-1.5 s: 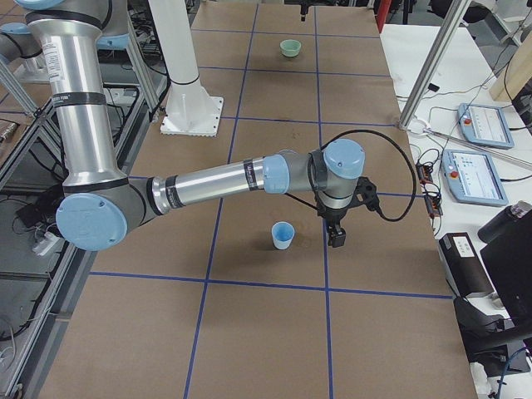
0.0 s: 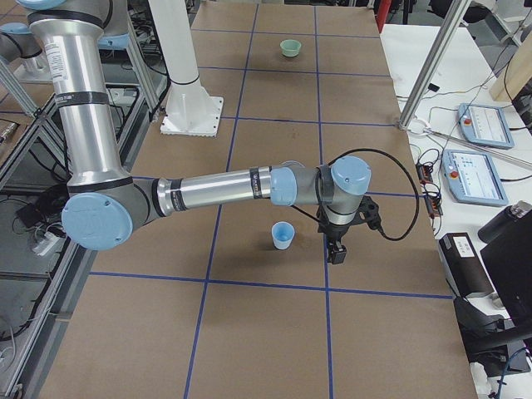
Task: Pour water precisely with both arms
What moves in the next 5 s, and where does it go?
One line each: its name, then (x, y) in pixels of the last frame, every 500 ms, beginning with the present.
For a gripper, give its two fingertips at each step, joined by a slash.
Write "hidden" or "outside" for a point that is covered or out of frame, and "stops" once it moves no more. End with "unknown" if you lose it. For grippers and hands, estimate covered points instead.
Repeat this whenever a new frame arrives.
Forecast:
robot's right gripper: (321, 233)/(331, 260) (321, 234)/(330, 262) (322, 233)/(331, 261) (318, 237)/(327, 264) (313, 241)/(321, 269) (312, 243)/(322, 271) (313, 243)/(323, 270) (312, 242)/(322, 269) (313, 240)/(322, 268) (313, 241)/(321, 268) (309, 243)/(318, 270)

